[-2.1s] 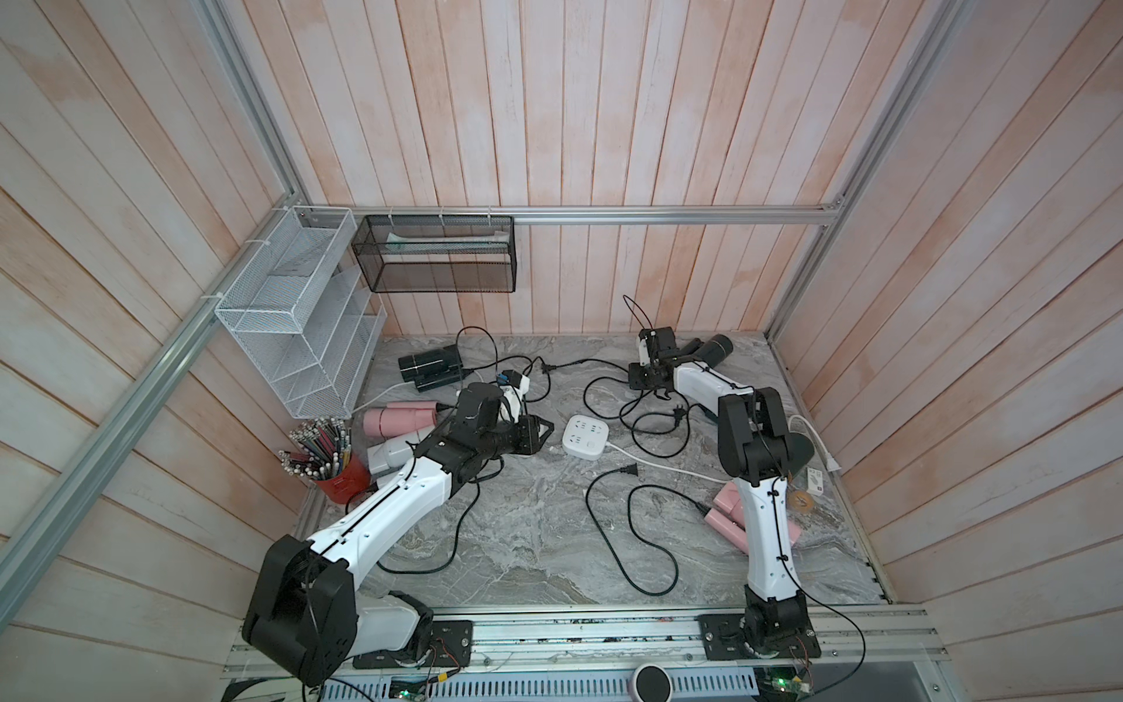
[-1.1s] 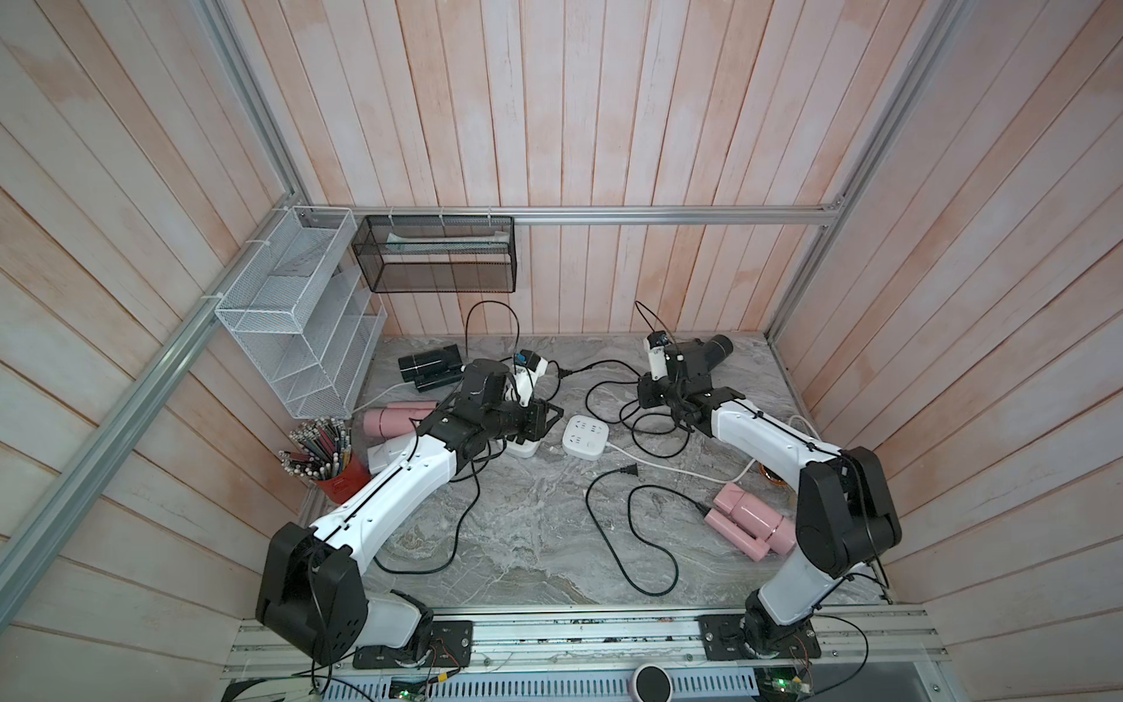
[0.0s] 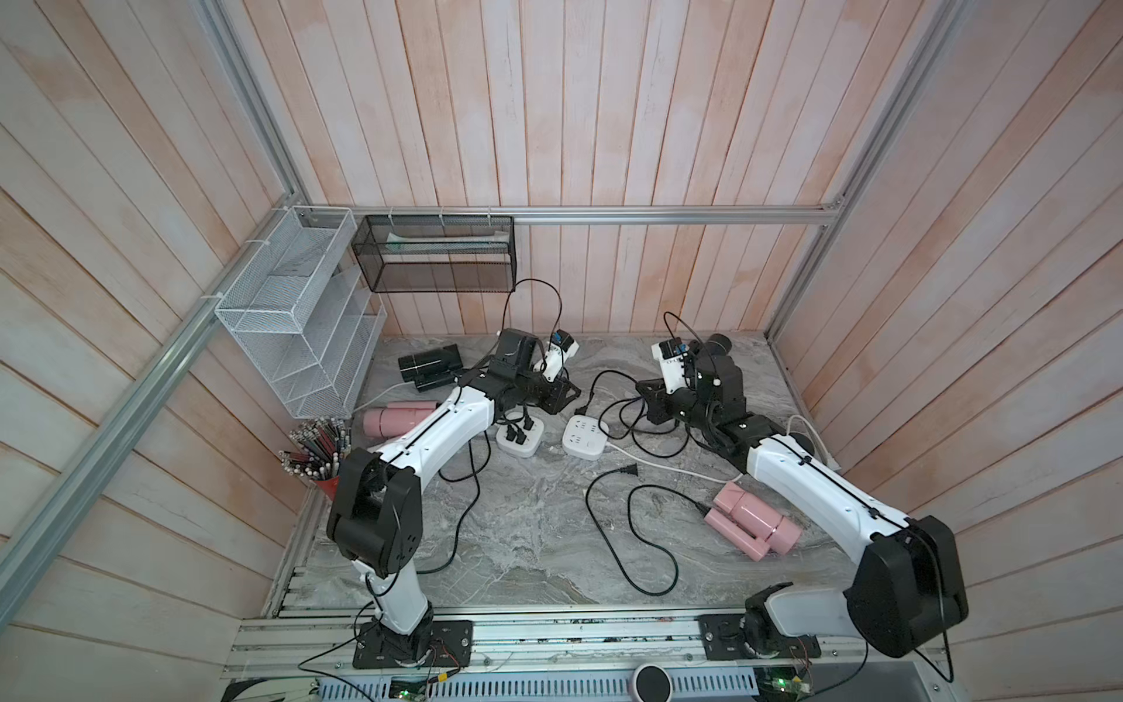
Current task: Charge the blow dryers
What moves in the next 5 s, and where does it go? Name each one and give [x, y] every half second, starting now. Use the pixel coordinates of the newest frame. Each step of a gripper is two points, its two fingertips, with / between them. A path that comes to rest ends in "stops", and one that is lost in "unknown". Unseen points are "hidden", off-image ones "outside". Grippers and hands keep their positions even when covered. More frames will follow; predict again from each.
black plug of the black blow dryer: [581, 411] [583, 407] [583, 407] [580, 411] [577, 414] [574, 439] [571, 464] [570, 473] stops
left gripper: [581, 391]/[572, 400] [597, 397]/[588, 409] [597, 391]/[588, 407] [589, 384]/[581, 402] [581, 377]/[574, 397] [574, 399]/[566, 414] [566, 420]/[559, 432] [562, 427]/[556, 437] [563, 425]/[557, 434] [563, 430]/[558, 439] [562, 439]/[557, 449]
right gripper: [635, 386]/[642, 402] [632, 386]/[640, 402] [632, 386]/[640, 402] [625, 381]/[633, 398] [618, 376]/[626, 393] [603, 412]/[613, 430] [588, 449]/[599, 466] [578, 458]/[589, 475] [569, 453]/[580, 466] [566, 451]/[575, 461] [567, 449]/[575, 458]

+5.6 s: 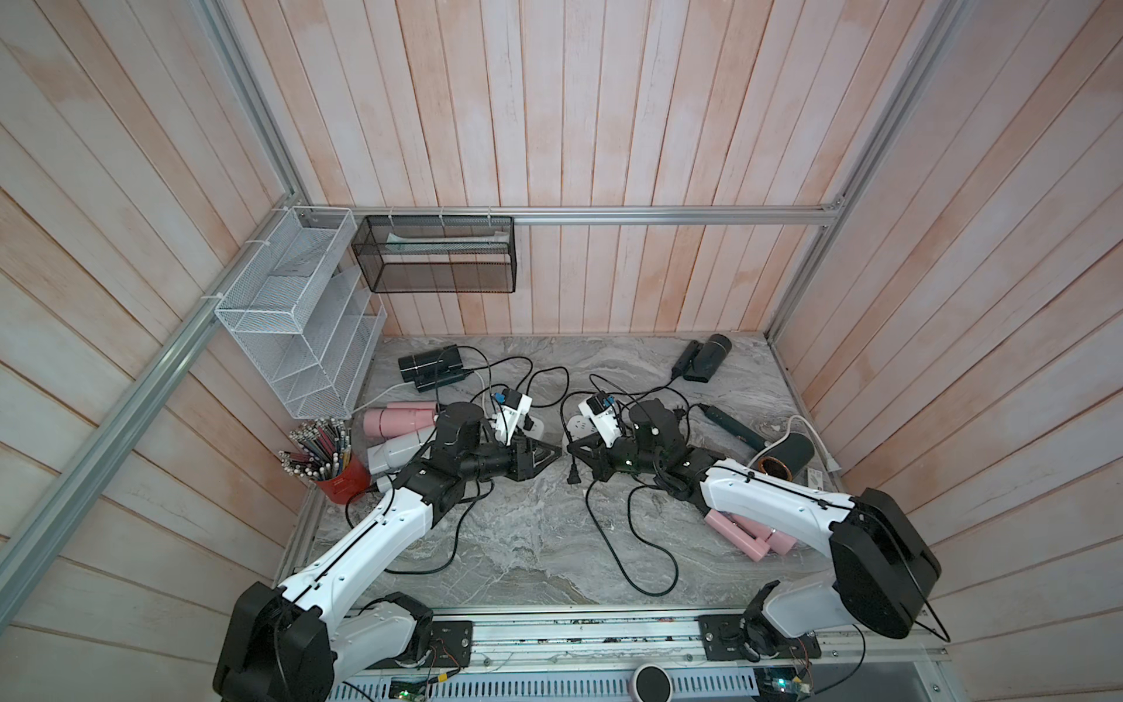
black plug of the black blow dryer: [574, 476] [572, 473] [574, 474] [578, 477] [581, 478] [583, 479] [584, 479] [581, 472] [579, 404] [572, 366] [573, 400]
left gripper: [561, 449]/[556, 460] [569, 449]/[564, 460] [577, 456]/[570, 465] [583, 467]/[576, 477] [586, 470]/[579, 480] [589, 471]/[581, 480] [591, 472]/[583, 481] [588, 465]/[579, 474] [584, 397]/[577, 405] [578, 357]/[570, 366] [580, 394]/[570, 402]
right gripper: [568, 446]/[574, 455] [567, 441]/[572, 450] [567, 442]/[572, 449] [573, 442]/[576, 449] [575, 443]/[578, 450] [576, 443]/[580, 450] [577, 444]/[581, 451] [591, 448]/[593, 456] [616, 449]/[623, 463] [628, 448]/[633, 466] [630, 448]/[635, 467]

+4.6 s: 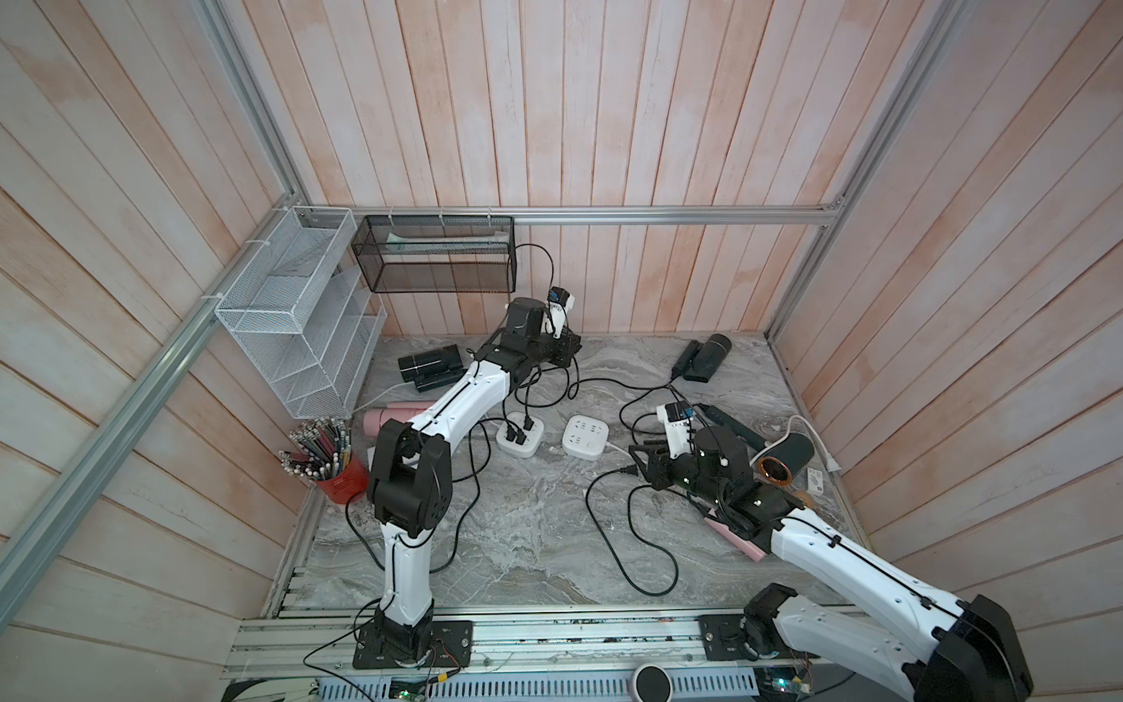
black plug of the black blow dryer: [570, 358] [574, 411] [574, 419] [576, 425] [580, 427] [581, 428] [581, 429] [583, 430] stops
left gripper: [577, 349]/[568, 358] [581, 405]/[570, 412] [580, 415]/[569, 421] [582, 422]/[571, 427] [585, 424]/[574, 429] [586, 425]/[576, 430] [586, 425]/[576, 430] [588, 427]/[578, 432] stops

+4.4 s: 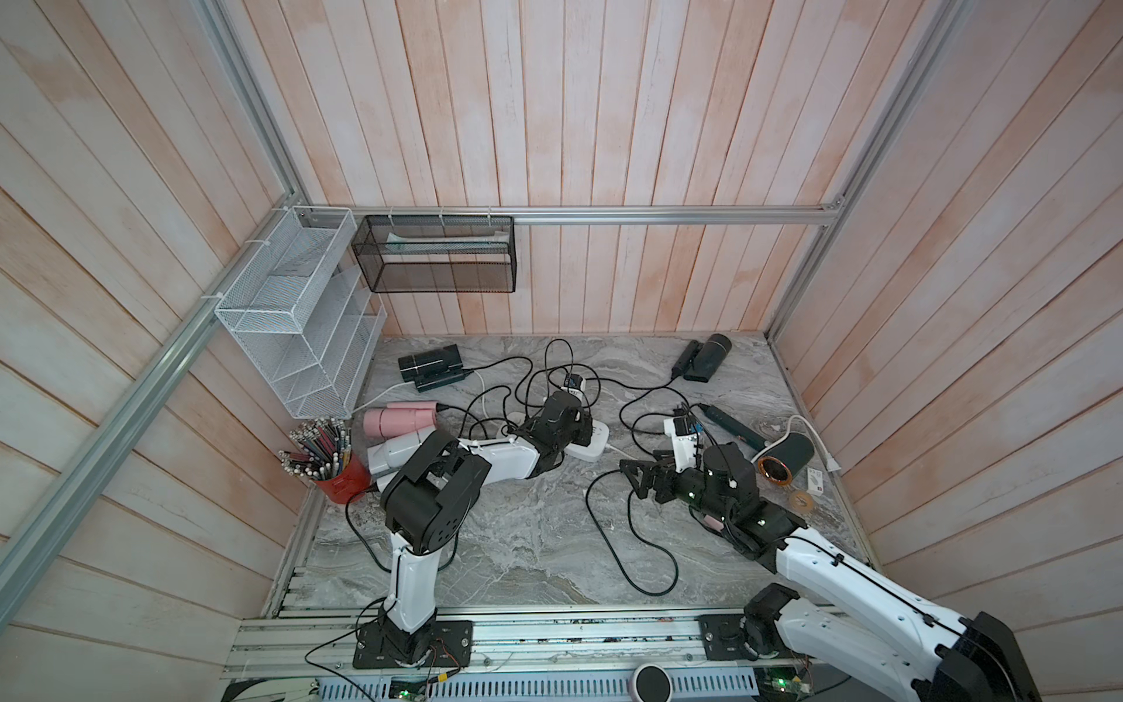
white square power strip: [586, 441] [591, 442] [596, 444] [603, 444] [608, 444] [610, 444] [613, 445] [614, 446] [606, 446] [597, 446] [591, 450]
left gripper: [590, 428]/[579, 433] [594, 431]/[584, 436] [600, 434]/[590, 439] [608, 435]/[598, 441] [615, 437]/[604, 442] [616, 437]/[605, 442] [623, 437]/[612, 442] [623, 437]/[613, 442] [615, 437]/[604, 442] [608, 437]/[597, 442] [600, 440]/[590, 446]
right gripper: [619, 462]/[630, 481] [622, 462]/[633, 482] [626, 462]/[636, 483] [631, 461]/[641, 484] [636, 460]/[647, 484] stops

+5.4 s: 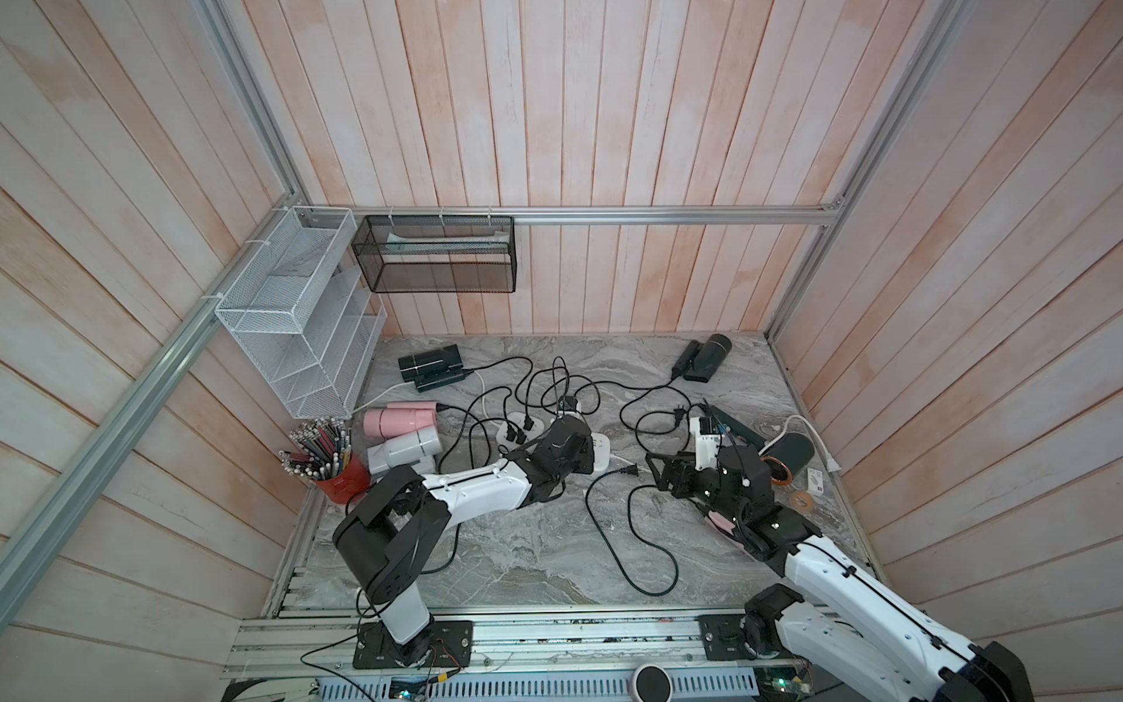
black plug of the dark green blow dryer: [679, 414] [679, 414] [679, 414] [679, 414] [679, 414] [679, 414] [678, 413] [680, 406] [687, 393] [685, 375] [672, 386]
left gripper: [591, 449]/[583, 460] [588, 461]/[581, 473] [585, 473]/[580, 487] [584, 474]/[579, 487] [583, 469]/[578, 481] [583, 465]/[577, 475] [583, 465]/[577, 476] [583, 466]/[577, 476] [583, 464]/[577, 474] [584, 459]/[579, 469] [606, 446]/[599, 456]
right gripper: [648, 455]/[658, 479] [664, 435]/[671, 457] [681, 415]/[684, 435] [684, 407]/[685, 425] [681, 404]/[681, 420] [678, 403]/[678, 418] [675, 406]/[676, 417] [677, 401]/[679, 410] [683, 388]/[685, 397] [681, 369]/[683, 378] [670, 379]/[670, 388]

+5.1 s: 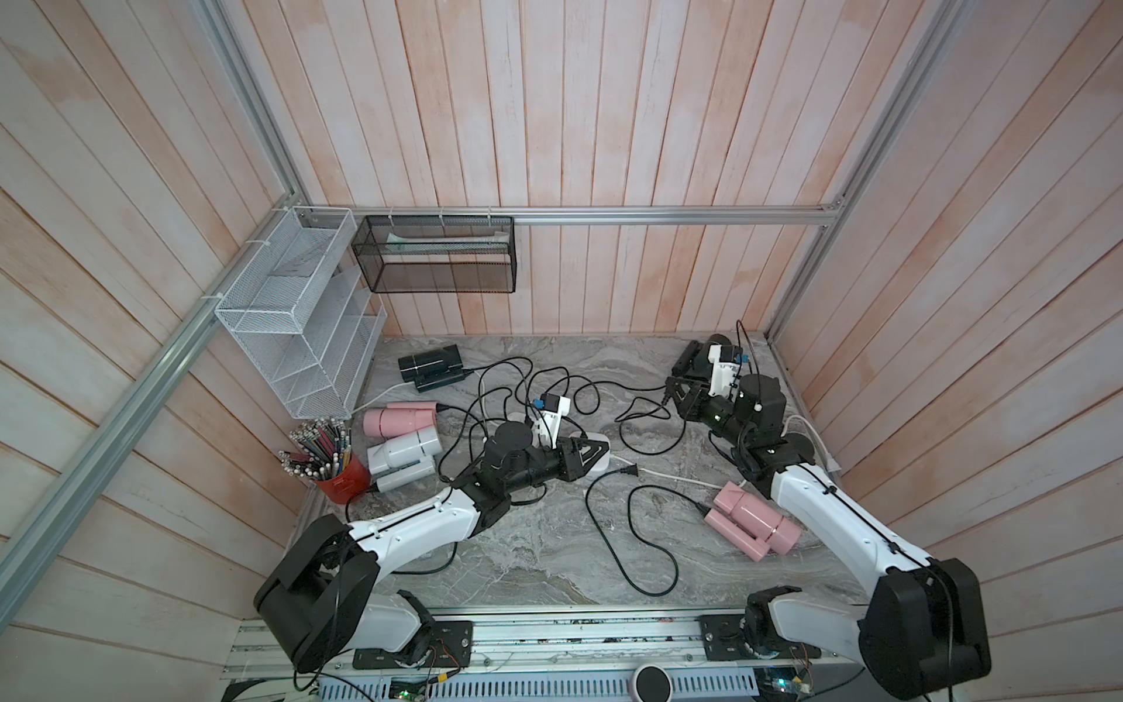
black plug of the dark green blow dryer: [670, 388] [667, 383] [663, 377] [663, 379] [663, 383] [644, 383] [611, 394] [616, 412] [623, 417] stops
left gripper: [609, 444]/[602, 455] [626, 422]/[627, 431] [644, 400]/[653, 407] [648, 397]/[656, 402] [648, 391]/[658, 395] [632, 390]/[639, 393] [601, 398]/[604, 405] [612, 410]/[612, 417] [617, 415]/[617, 422] stops
right gripper: [669, 381]/[669, 390] [667, 376]/[664, 383] [665, 370]/[660, 377] [667, 372]/[662, 379] [669, 376]/[662, 383] [658, 377]/[653, 384] [659, 400]/[657, 408] [645, 417]/[645, 424] [635, 419]/[635, 426] stops

